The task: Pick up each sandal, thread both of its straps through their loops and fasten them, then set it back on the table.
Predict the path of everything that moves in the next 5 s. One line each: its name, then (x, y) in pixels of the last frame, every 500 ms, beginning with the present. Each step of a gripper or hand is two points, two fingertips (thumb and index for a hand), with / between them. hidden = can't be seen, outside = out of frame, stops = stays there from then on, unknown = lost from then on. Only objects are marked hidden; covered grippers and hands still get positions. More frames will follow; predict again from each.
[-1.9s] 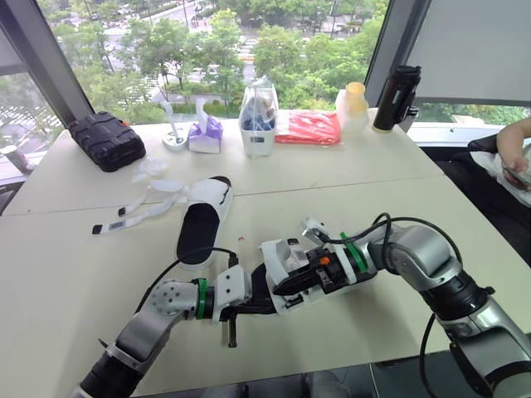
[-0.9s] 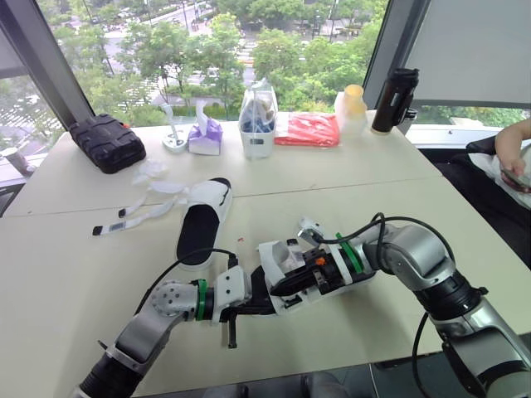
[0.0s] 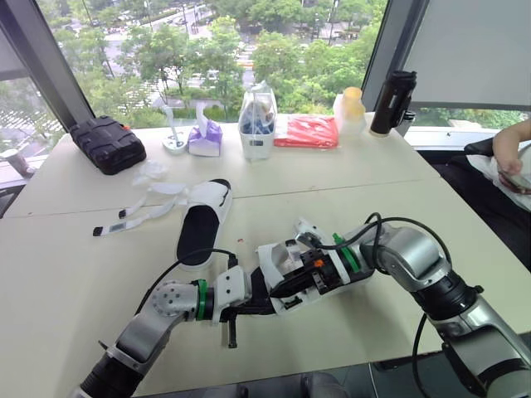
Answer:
right gripper: (270, 293)/(270, 296) (266, 294)/(267, 297) (266, 285)/(267, 288) (268, 276)/(269, 279) (265, 285)/(266, 288) (262, 284)/(262, 287) (265, 278)/(265, 281) (267, 279)/(268, 282) (265, 284)/(266, 287) (266, 285)/(267, 288) (270, 281)/(271, 284)

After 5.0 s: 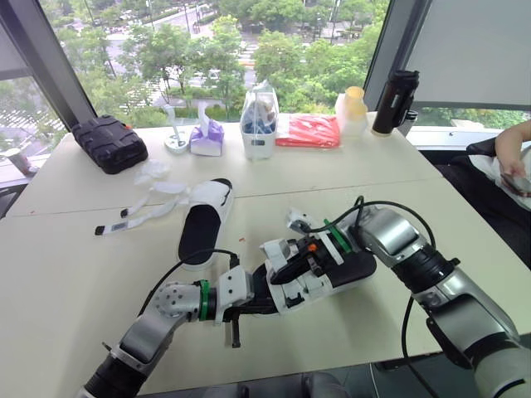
white sandal with black insole: (307, 278) (310, 279) (311, 280) (311, 279) (311, 279) (309, 277) (304, 274) (305, 274) (312, 281) (320, 289) (323, 291)
right gripper: (270, 280)/(271, 284) (270, 294)/(271, 298) (272, 295)/(275, 300) (286, 278)/(298, 330) (324, 281)/(332, 326) (309, 299)/(310, 337) (295, 301)/(292, 337) (292, 306)/(291, 321) (297, 324)/(298, 330) (313, 355)/(314, 359) (333, 379)/(335, 383)

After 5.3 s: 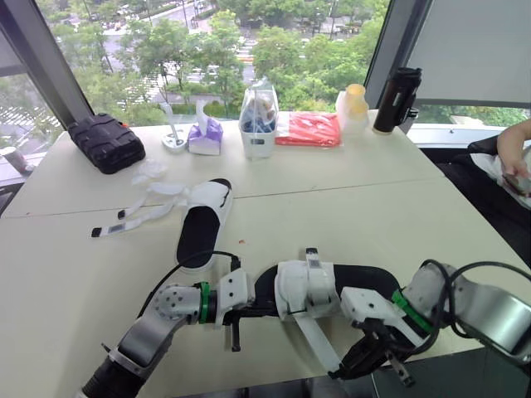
white sandal with black insole: (322, 290) (322, 290) (323, 289) (323, 289) (323, 289) (322, 288) (319, 283) (318, 282) (316, 281) stops
left gripper: (295, 305)/(295, 312) (295, 305)/(295, 311) (295, 304)/(295, 311) (295, 304)/(295, 311) (295, 304)/(295, 311) (296, 304)/(296, 310) (297, 301)/(297, 308) (297, 301)/(297, 308) (296, 302)/(296, 308) (291, 300)/(291, 306) (266, 292)/(265, 296)
right gripper: (339, 372)/(341, 376) (309, 304)/(311, 317) (285, 250)/(284, 271) (276, 253)/(274, 277) (269, 264)/(269, 277) (264, 271)/(266, 274) (271, 259)/(271, 263) (277, 246)/(275, 253) (283, 233)/(279, 243) (292, 225)/(287, 238) (315, 232)/(313, 248)
human hand: (529, 177)/(524, 192) (529, 176)/(524, 191) (529, 176)/(524, 191) (529, 176)/(524, 191) (529, 176)/(524, 191) (529, 175)/(523, 190) (526, 171)/(520, 186) (525, 170)/(517, 185) (523, 169)/(515, 184) (520, 169)/(512, 183) (517, 170)/(510, 183)

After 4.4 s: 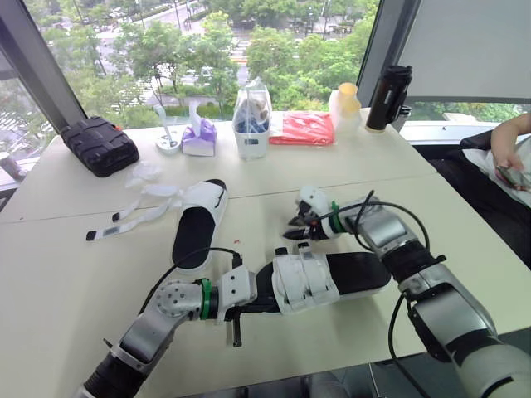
white sandal with black insole: (315, 280) (314, 280) (313, 279) (310, 279) (306, 284) (327, 248) (347, 213) (356, 199) stops
left gripper: (296, 302)/(296, 308) (271, 294)/(270, 298) (246, 285)/(244, 288) (231, 253)/(230, 255) (228, 245)/(227, 248) (230, 244)/(228, 247) (232, 243)/(230, 245) (232, 240)/(231, 243) (232, 236)/(231, 239) (225, 224)/(225, 229) (213, 206)/(215, 213)
right gripper: (288, 223)/(282, 235) (310, 231)/(308, 246) (333, 239)/(334, 257) (298, 250)/(304, 265) (274, 279)/(280, 283) (301, 233)/(306, 237) (328, 186)/(331, 192) (340, 184)/(338, 196) (341, 211)/(332, 232) (333, 225)/(321, 249) (319, 229)/(308, 255)
human hand: (521, 168)/(513, 183) (518, 170)/(510, 183) (514, 171)/(508, 182) (511, 168)/(505, 180) (514, 168)/(508, 181) (510, 166)/(504, 178) (507, 163)/(500, 175) (504, 161)/(497, 173) (500, 161)/(494, 172) (501, 162)/(495, 173) (506, 165)/(500, 176)

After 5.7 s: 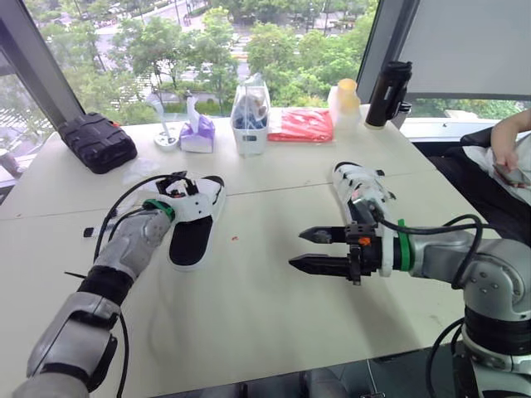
white sandal with black insole: (198, 220) (207, 216) (228, 259) (234, 277) (231, 280) stops
left gripper: (196, 182)/(201, 192) (212, 180)/(216, 192) (259, 237)/(256, 244) (273, 261)/(266, 267) (249, 257)/(233, 286) (209, 243)/(201, 279) (192, 234)/(192, 237) (192, 224)/(192, 227) (196, 234)/(196, 237) (205, 236)/(204, 239) (220, 229)/(220, 232)
right gripper: (299, 235)/(289, 262) (301, 232)/(291, 259) (327, 219)/(317, 244) (332, 218)/(321, 242) (330, 223)/(319, 249) (318, 240)/(310, 271) (305, 248)/(300, 285) (291, 272)/(290, 282) (268, 282)/(268, 286) (258, 288)/(258, 292) (259, 291)/(259, 295)
human hand: (513, 168)/(506, 180) (522, 173)/(516, 183) (518, 168)/(511, 177) (522, 167)/(515, 178) (513, 164)/(507, 178) (505, 161)/(500, 177) (505, 161)/(500, 177) (507, 162)/(501, 176) (503, 163)/(496, 175) (501, 163)/(493, 174) (508, 169)/(497, 178)

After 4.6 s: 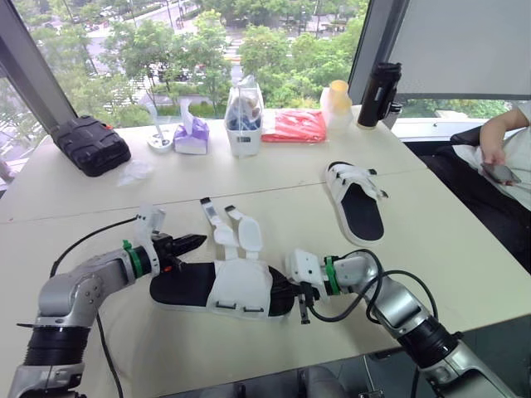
white sandal with black insole: (227, 283) (229, 283) (231, 287) (233, 293) (234, 297) stops
left gripper: (207, 235)/(206, 239) (224, 227)/(224, 230) (232, 227)/(232, 231) (233, 234)/(234, 237) (233, 237)/(234, 240) (233, 236)/(233, 239) (234, 237)/(235, 240) (239, 227)/(239, 230) (244, 205)/(245, 208) (245, 199)/(246, 202) (247, 203)/(248, 206)
right gripper: (257, 289)/(257, 294) (260, 291)/(260, 295) (263, 293)/(263, 297) (268, 295)/(268, 300) (274, 295)/(276, 301) (275, 299)/(276, 305) (267, 305)/(268, 309) (267, 300)/(268, 305) stops
human hand: (500, 163)/(492, 174) (510, 170)/(499, 179) (512, 171)/(500, 180) (508, 168)/(498, 180) stops

